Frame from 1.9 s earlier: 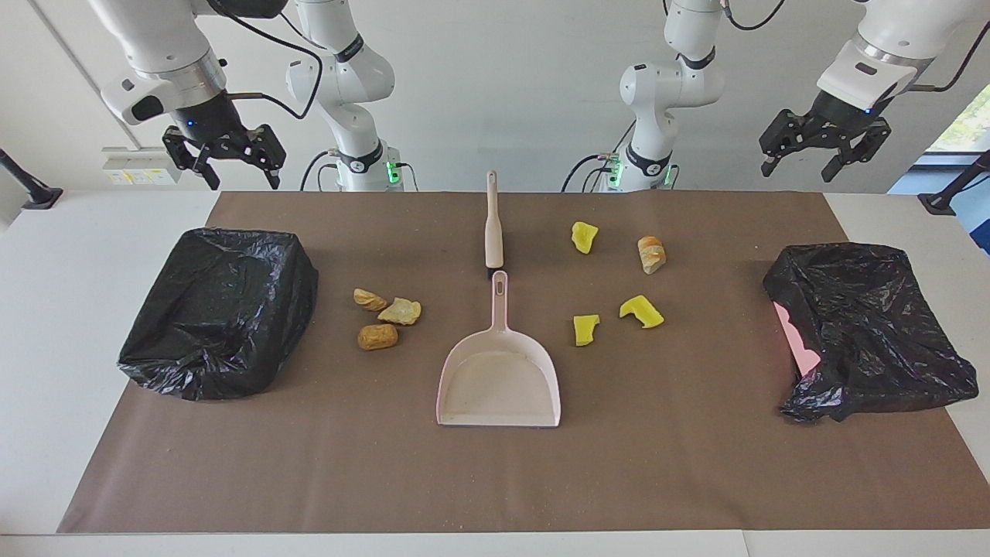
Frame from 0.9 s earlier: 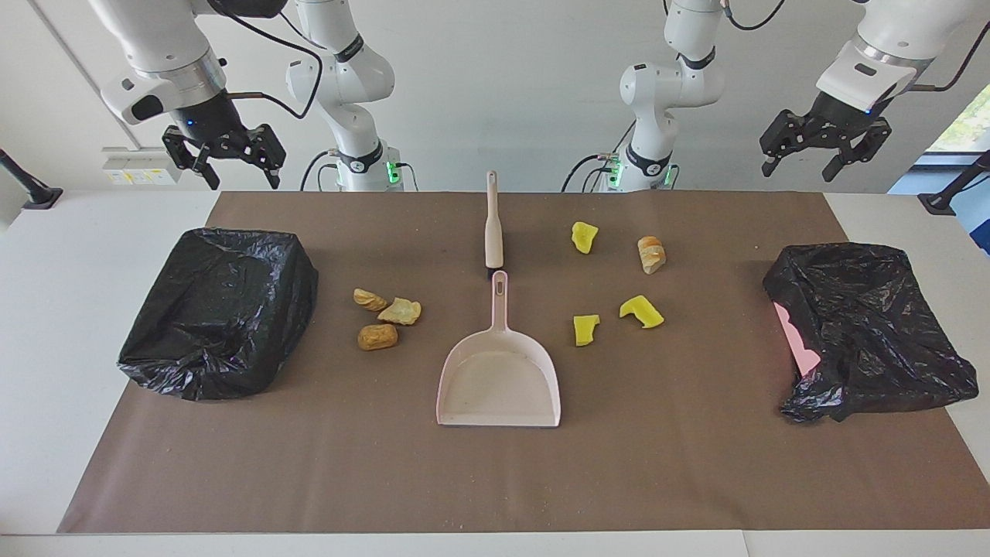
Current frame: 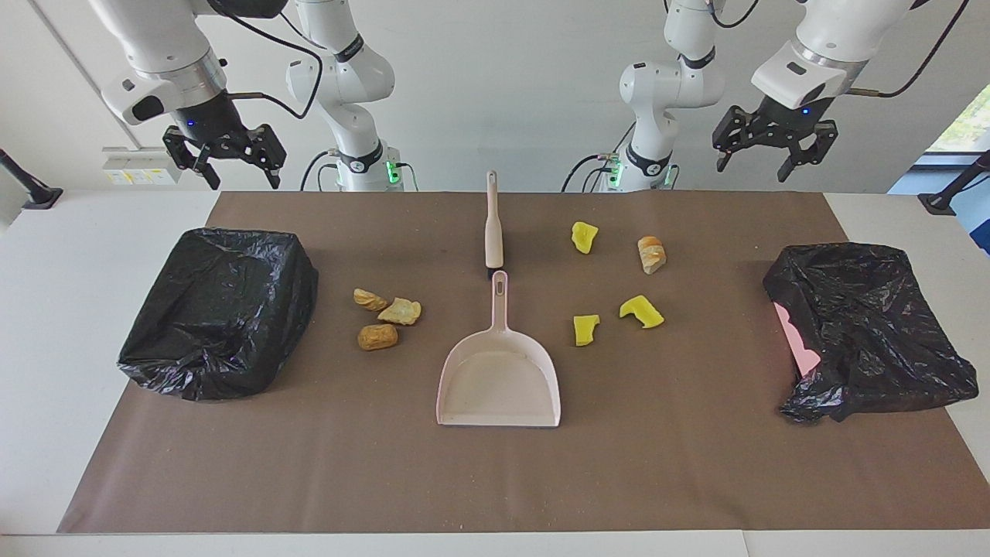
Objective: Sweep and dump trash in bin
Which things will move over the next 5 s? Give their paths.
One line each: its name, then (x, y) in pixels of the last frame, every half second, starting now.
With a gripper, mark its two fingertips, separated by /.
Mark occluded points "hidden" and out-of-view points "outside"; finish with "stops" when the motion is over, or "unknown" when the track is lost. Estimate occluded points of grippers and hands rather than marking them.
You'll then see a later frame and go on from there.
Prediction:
beige hand brush: (493, 229) (493, 229) (493, 229) (493, 229) (493, 229) (493, 229) (498, 232) (539, 226) (567, 208) (661, 220) (671, 220)
robot's left gripper: (686, 161)/(741, 169) (586, 177)/(635, 183) (516, 178)/(558, 182) (479, 186)/(515, 190) (477, 196)/(512, 199) (486, 197)/(499, 199) (497, 196)/(507, 196) (546, 182)/(556, 183) (599, 168)/(611, 167) (635, 181)/(645, 176) (638, 184)/(647, 178)
robot's right gripper: (221, 186)/(276, 185) (223, 186)/(278, 186) (224, 187)/(279, 186) (224, 187)/(279, 186) (224, 186)/(279, 186) (224, 187)/(279, 185) (224, 186)/(279, 185) (237, 190)/(293, 188) (339, 246)/(392, 243) (429, 293)/(475, 295) (478, 297)/(521, 299)

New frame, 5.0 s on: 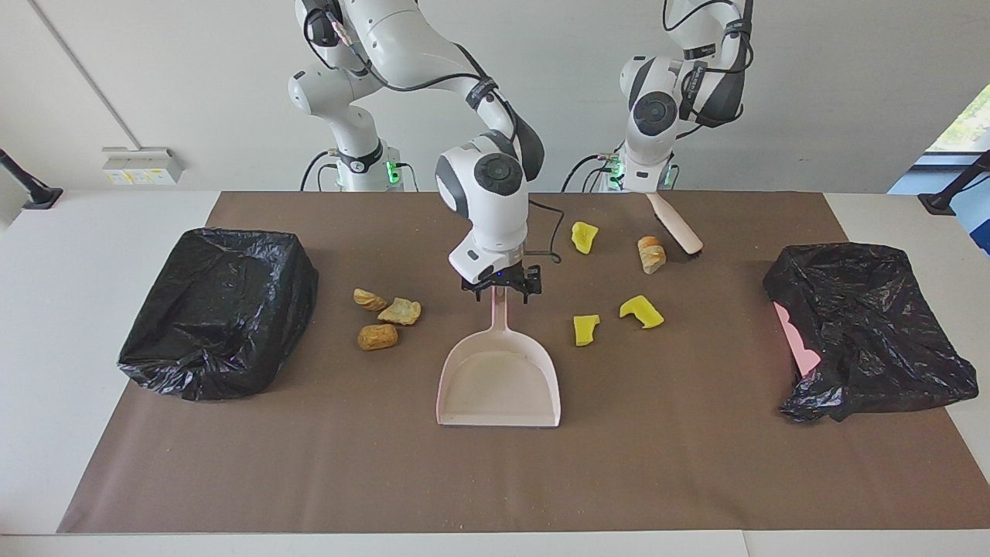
pink dustpan: (498, 371) (498, 371) (500, 372) (499, 359) (481, 301) (480, 273) (497, 277) stops
beige hand brush: (671, 220) (637, 233) (626, 237) (651, 253) (648, 268) (614, 271) (630, 273) (628, 290) (585, 284) (551, 268) (550, 258)
curved yellow sponge piece: (642, 311) (642, 311) (642, 311) (642, 311) (638, 311) (603, 308) (603, 308) (600, 307) (561, 289) (527, 275) (515, 271)
notched yellow sponge piece: (585, 328) (585, 328) (585, 328) (585, 328) (585, 328) (585, 328) (585, 328) (583, 328) (554, 315) (535, 307) (534, 306)
striped bread piece: (651, 254) (627, 263) (608, 270) (603, 272) (602, 272) (589, 272) (589, 272) (589, 272) (585, 268) stops
robot's left gripper: (637, 185)/(646, 179) (608, 202)/(618, 198) (594, 201)/(604, 198) (633, 210)/(643, 206) (625, 232)/(635, 229) (595, 231)/(606, 229) (612, 233)/(623, 231) (617, 256)/(628, 256) (586, 248)/(597, 251) (546, 226)/(556, 229) (561, 214)/(572, 216)
robot's right gripper: (480, 298)/(523, 301) (480, 304)/(520, 307) (493, 308)/(507, 309) (478, 303)/(492, 300) (429, 251)/(441, 243) (420, 245)/(427, 235) (442, 253)/(448, 243) stops

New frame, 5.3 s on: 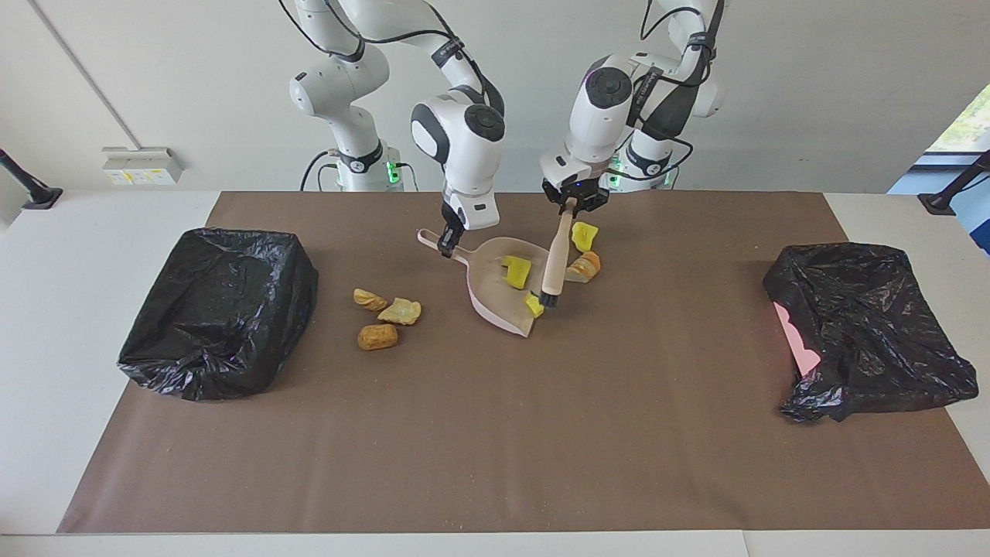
pink dustpan: (503, 278) (501, 275) (501, 275) (501, 275) (501, 275) (501, 275) (501, 275) (501, 275) (491, 273) (460, 268) (312, 250)
beige hand brush: (558, 254) (618, 232) (617, 208) (607, 210) (582, 234) (564, 242) (548, 239) (553, 241) (566, 243) (565, 238) (527, 201)
yellow sponge chunk: (583, 237) (583, 237) (583, 237) (580, 240) (566, 252) (545, 256) (525, 254) (519, 256) (513, 257) (486, 251) (354, 232)
curved yellow sponge piece: (515, 271) (514, 268) (514, 268) (514, 268) (514, 268) (511, 267) (497, 269) (487, 272) (477, 269) (447, 261) (301, 241)
notched yellow sponge piece: (537, 305) (554, 296) (554, 296) (554, 296) (551, 296) (535, 298) (506, 299) (495, 302) (484, 300) (453, 296) (288, 279)
striped bread piece: (582, 268) (582, 268) (582, 268) (580, 272) (572, 284) (550, 287) (521, 288) (509, 289) (498, 287) (466, 282) (316, 267)
robot's left gripper: (578, 198)/(589, 200) (604, 189)/(615, 187) (586, 171)/(594, 166) (560, 191)/(567, 185) (554, 209)/(563, 206) (546, 205)/(556, 205) (528, 201)/(538, 203) (557, 204)/(567, 206) (561, 204)/(571, 205) (542, 186)/(552, 186) (516, 169)/(526, 168)
robot's right gripper: (446, 256)/(451, 246) (446, 256)/(451, 246) (445, 256)/(450, 246) (445, 256)/(450, 247) (445, 256)/(450, 247) (445, 256)/(450, 247) (445, 256)/(450, 247) (445, 256)/(450, 247) (431, 252)/(436, 242) (363, 233)/(371, 222) (232, 214)/(244, 204)

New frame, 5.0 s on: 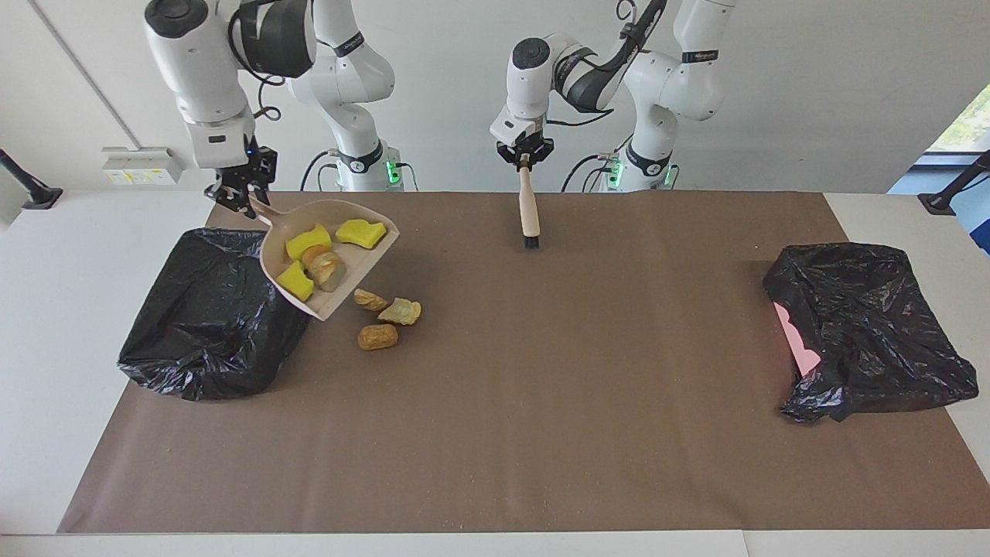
pink dustpan: (319, 251) (219, 240) (186, 258) (181, 262) (172, 259) (165, 258) (158, 253) (165, 251) (173, 249) (172, 243) (147, 227)
yellow sponge chunk: (360, 232) (261, 224) (228, 243) (227, 243) (231, 244) (231, 248) (223, 256) stops
curved yellow sponge piece: (308, 241) (205, 231) (177, 248) (188, 256) (191, 258) (185, 256) (184, 250) (195, 251) (207, 254) (220, 249) (215, 252)
notched yellow sponge piece: (295, 280) (188, 268) (173, 289) (195, 295) (200, 291) (194, 289) (192, 282) (193, 281) (193, 280) (206, 271) (202, 269)
striped bread piece: (323, 268) (219, 255) (195, 272) (224, 277) (256, 271) stops
robot's left gripper: (517, 169)/(526, 169) (511, 169)/(520, 169) (509, 169)/(519, 168) (504, 173)/(526, 172) (508, 185)/(544, 185) (548, 206)/(591, 209) (589, 219)/(636, 222) (690, 208)/(744, 214) (746, 167)/(800, 171) (756, 159)/(811, 162) (753, 156)/(808, 159)
robot's right gripper: (241, 215)/(253, 205) (124, 200)/(139, 192) (104, 223)/(116, 212) (97, 235)/(104, 222) (88, 240)/(90, 226) (74, 238)/(74, 223) (84, 235)/(83, 220) (98, 213)/(101, 199) (112, 206)/(119, 192) (118, 209)/(119, 193) (83, 193)/(84, 177)

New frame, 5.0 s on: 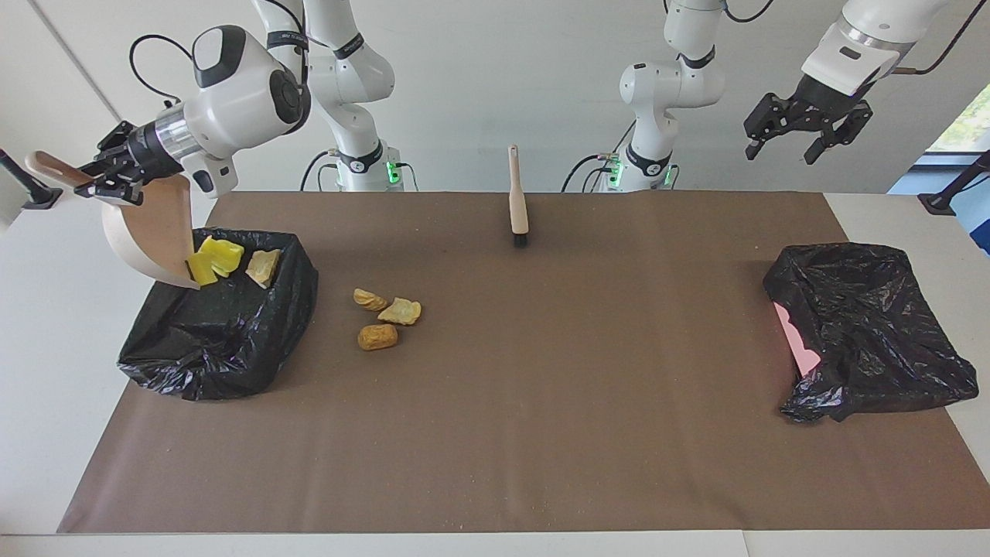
pink dustpan: (145, 226) (135, 221) (121, 206) (163, 207) (281, 246) (375, 294) (426, 321) (472, 343) (516, 364) (531, 365) (531, 365)
curved yellow sponge piece: (215, 252) (207, 251) (198, 264) stops
notched yellow sponge piece: (201, 269) (196, 271) (200, 304) stops
robot's right gripper: (79, 192)/(79, 175) (66, 188)/(67, 171) (48, 169)/(50, 153) (108, 172)/(115, 159) (198, 196)/(209, 187) (314, 233)/(328, 227) (413, 268)/(427, 265) (486, 286)/(501, 286) (510, 296)/(524, 295) (519, 302)/(533, 302) (508, 281)/(550, 279)

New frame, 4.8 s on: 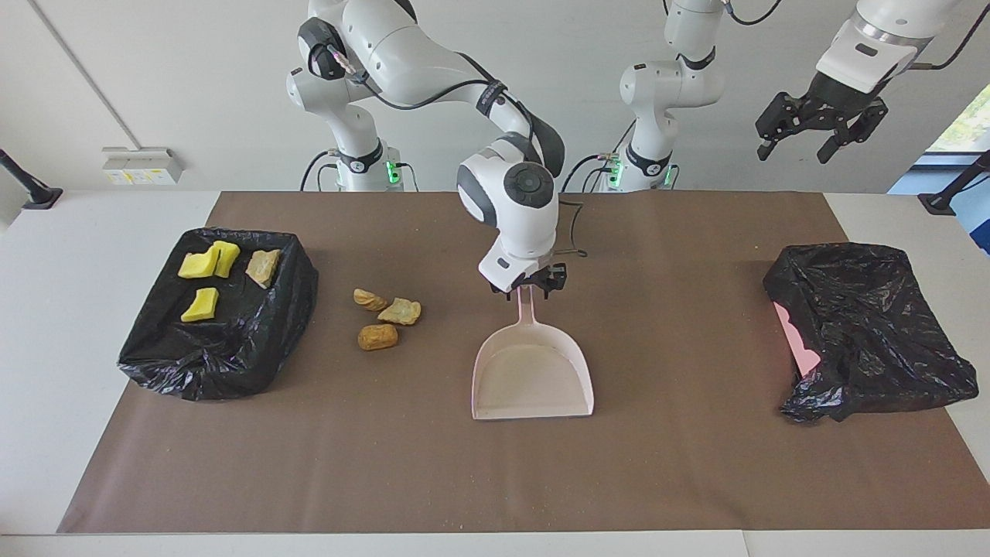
beige hand brush: hidden (518, 201) (518, 201) (518, 201) (518, 201) (518, 201) (512, 200) (467, 207) (388, 251) (339, 288) (328, 302)
robot's left gripper: (766, 156)/(821, 157) (765, 156)/(821, 157) (766, 155)/(821, 157) (765, 156)/(821, 157) (753, 155)/(810, 158) (623, 185)/(676, 188) (550, 233)/(597, 235) (510, 276)/(553, 277) (508, 294)/(550, 295) (517, 302)/(543, 303) (530, 307)/(544, 308)
robot's right gripper: (511, 297)/(543, 296) (505, 244)/(548, 240) (509, 194)/(546, 190) (495, 166)/(529, 160) (497, 170)/(530, 165) (508, 172)/(518, 170) (499, 171)/(508, 169) (460, 170)/(470, 169) (382, 211)/(393, 212) (313, 252)/(325, 252) (324, 257)/(336, 257)

